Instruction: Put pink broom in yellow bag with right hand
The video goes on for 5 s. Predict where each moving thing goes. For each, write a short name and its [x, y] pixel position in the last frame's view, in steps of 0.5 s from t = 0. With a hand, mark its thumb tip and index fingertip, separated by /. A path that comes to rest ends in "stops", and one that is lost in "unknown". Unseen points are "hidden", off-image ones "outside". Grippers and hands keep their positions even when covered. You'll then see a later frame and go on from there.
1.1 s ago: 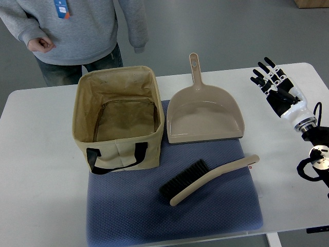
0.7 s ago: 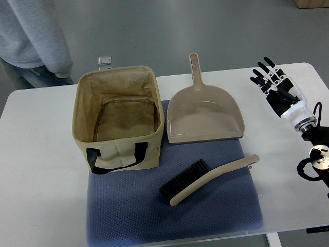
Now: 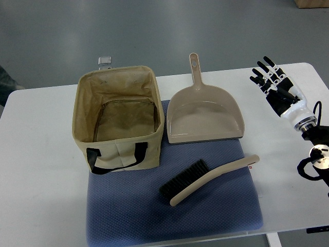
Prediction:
pink broom with black bristles: [205, 178] [205, 178] [205, 178] [205, 178] [205, 178] [205, 178] [205, 178] [205, 178] [207, 179] [208, 172] [197, 129]
black and white robot hand: [254, 80]/[265, 57] [249, 82]/[257, 55] [244, 85]/[250, 52] [239, 104]/[237, 69] [237, 148]/[216, 117] [234, 182]/[201, 157] [232, 174]/[212, 164] [232, 175]/[213, 166] [230, 174]/[218, 167] [231, 162]/[221, 156] [222, 115]/[212, 110]

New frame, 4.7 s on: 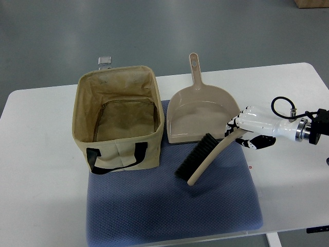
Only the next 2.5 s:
pink broom with black bristles: [213, 153] [182, 105] [151, 57] [142, 67] [137, 84] [131, 101]
black and white robot hand: [236, 140]/[226, 135] [208, 90]/[197, 84] [179, 39]/[169, 33] [195, 42]/[190, 29] [215, 51]/[218, 32] [236, 61]/[246, 34]

